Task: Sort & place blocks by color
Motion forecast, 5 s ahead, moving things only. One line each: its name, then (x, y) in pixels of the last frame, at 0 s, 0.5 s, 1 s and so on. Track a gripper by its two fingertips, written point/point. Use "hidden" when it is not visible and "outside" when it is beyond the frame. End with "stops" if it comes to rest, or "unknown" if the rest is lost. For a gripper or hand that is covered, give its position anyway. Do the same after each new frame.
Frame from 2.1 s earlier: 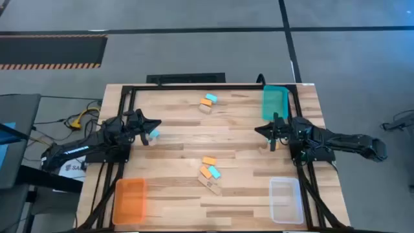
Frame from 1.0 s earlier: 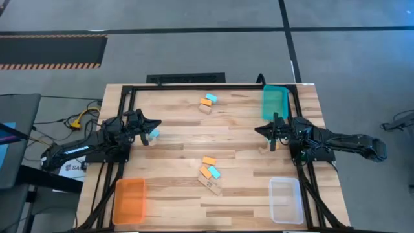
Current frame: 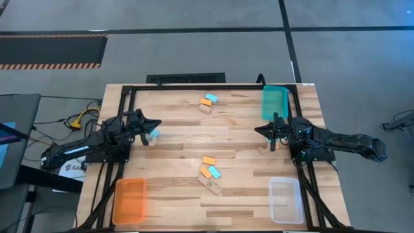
wooden arch block: (265, 149) (265, 149) (265, 149) (265, 149) (265, 149) (265, 149) (265, 149) hidden hidden hidden (273, 108)
robot's left gripper: (162, 122)/(162, 122) (162, 122)/(162, 122) (155, 111)/(155, 111) (170, 108)/(170, 108) (186, 117)/(186, 117) (192, 114)/(193, 121) (190, 110)/(193, 120) (190, 110)/(193, 120) (190, 111)/(193, 121) (189, 108)/(193, 117) (189, 109)/(193, 117)
robot's right gripper: (255, 130)/(255, 129) (255, 130)/(255, 129) (255, 124)/(256, 122) (259, 112)/(259, 110) (243, 121)/(244, 119) (260, 155)/(260, 146) (265, 157)/(263, 146) (261, 153)/(261, 147) (247, 132)/(248, 128) (266, 101)/(270, 100) (268, 105)/(273, 104)

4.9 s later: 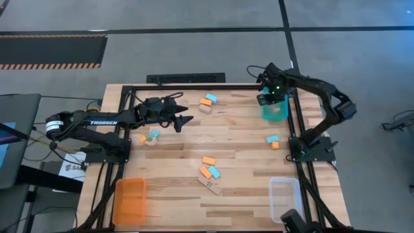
light blue block: (154, 135) (154, 135) (154, 135) (154, 135) (154, 135) (154, 135) (153, 138) (151, 155) (148, 172) (141, 184) (132, 194)
robot's left gripper: (189, 109)/(193, 117) (188, 109)/(193, 116) (187, 115)/(192, 123) (158, 129)/(167, 136) (148, 124)/(158, 130) (150, 131)/(157, 139) (154, 134)/(157, 137) (168, 125)/(171, 127) (153, 164)/(157, 165) (129, 193)/(133, 195) (128, 193)/(134, 197)
robot's right gripper: (269, 105)/(274, 104) (266, 103)/(273, 101) (262, 98)/(270, 96) (244, 107)/(250, 103) (233, 118)/(238, 113) (234, 118)/(238, 112) (234, 118)/(238, 112) (234, 118)/(238, 111) stops

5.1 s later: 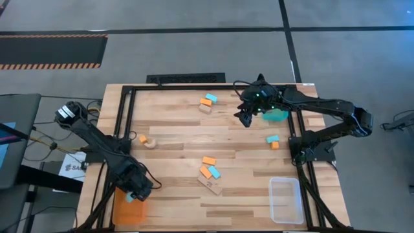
robot's left gripper: (127, 193)/(134, 197) (140, 189)/(147, 193) (181, 135)/(184, 142) (180, 112)/(184, 118) (180, 109)/(185, 115) (179, 111)/(184, 115) (178, 110)/(183, 114) (178, 111)/(183, 115) (178, 112)/(183, 117) (177, 117)/(181, 122) (176, 120)/(181, 125)
robot's right gripper: (234, 116)/(238, 109) (233, 118)/(237, 112) (229, 122)/(232, 115) (228, 128)/(234, 123) (215, 112)/(220, 107) (214, 102)/(218, 96) (214, 105)/(217, 99) (213, 102)/(215, 98) (204, 108)/(209, 102) (200, 112)/(208, 106) (198, 115)/(206, 110)

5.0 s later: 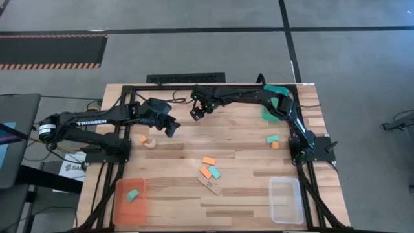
wooden rectangular block: (201, 113) hidden hidden (197, 113) (197, 113) (197, 113) (197, 113) (195, 113) (197, 118) (200, 123) (200, 123)
robot's left gripper: (176, 120)/(181, 125) (175, 123)/(179, 128) (173, 125)/(177, 130) (171, 123)/(174, 129) (186, 115)/(186, 123) (198, 108)/(196, 115) (199, 111)/(196, 117) (193, 113)/(192, 116) (195, 121)/(193, 121) (199, 127)/(196, 128) (199, 128)/(196, 128)
robot's right gripper: (198, 115)/(206, 110) (198, 117)/(207, 112) (199, 119)/(207, 113) (198, 122)/(205, 115) (230, 107)/(237, 100) (245, 110)/(252, 105) (246, 111)/(253, 105) (240, 107)/(246, 101) (219, 116)/(218, 102) (204, 128)/(200, 115) (202, 131)/(198, 118)

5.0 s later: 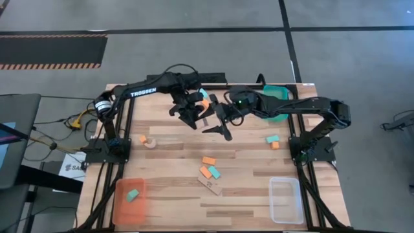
wooden rectangular block: (200, 123) (201, 124) (228, 120) hidden (275, 98) (276, 99) (276, 106) (276, 108) hidden (276, 108) (276, 108)
robot's left gripper: (199, 128)/(196, 128) (199, 128)/(196, 128) (195, 117)/(194, 119) (181, 97)/(181, 100) (167, 78)/(169, 80) (170, 95)/(171, 97) (171, 99)/(173, 105) (167, 114)/(169, 121) (176, 121)/(177, 127) stops
robot's right gripper: (202, 131)/(198, 118) (200, 130)/(197, 122) (228, 124)/(227, 119) (262, 96)/(266, 93) (269, 93)/(274, 91) (266, 97)/(275, 94) (269, 90)/(278, 86) (256, 104)/(263, 97) (267, 133)/(277, 129) (272, 145)/(282, 142) (272, 148)/(282, 145)

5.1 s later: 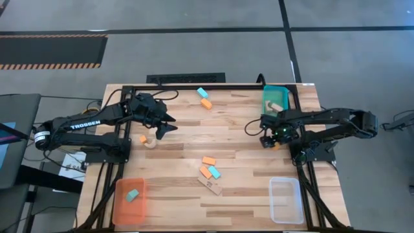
orange cube: (276, 146) hidden hidden hidden (291, 190) hidden (281, 195) stops
robot's left gripper: (176, 121)/(177, 128) (176, 121)/(177, 128) (175, 124)/(176, 131) (176, 123)/(176, 131) (177, 120)/(178, 128) (177, 121)/(177, 129) (177, 121)/(177, 130) (176, 125)/(176, 133) (174, 135)/(173, 143) (172, 146)/(172, 154) (205, 154)/(203, 163)
robot's right gripper: (271, 147)/(281, 145) (273, 150)/(278, 148) (253, 154)/(256, 152) (275, 192)/(279, 190) (287, 195)/(292, 193) (286, 198)/(295, 193) (274, 187)/(283, 182) (244, 169)/(250, 165) (230, 165)/(234, 161) stops

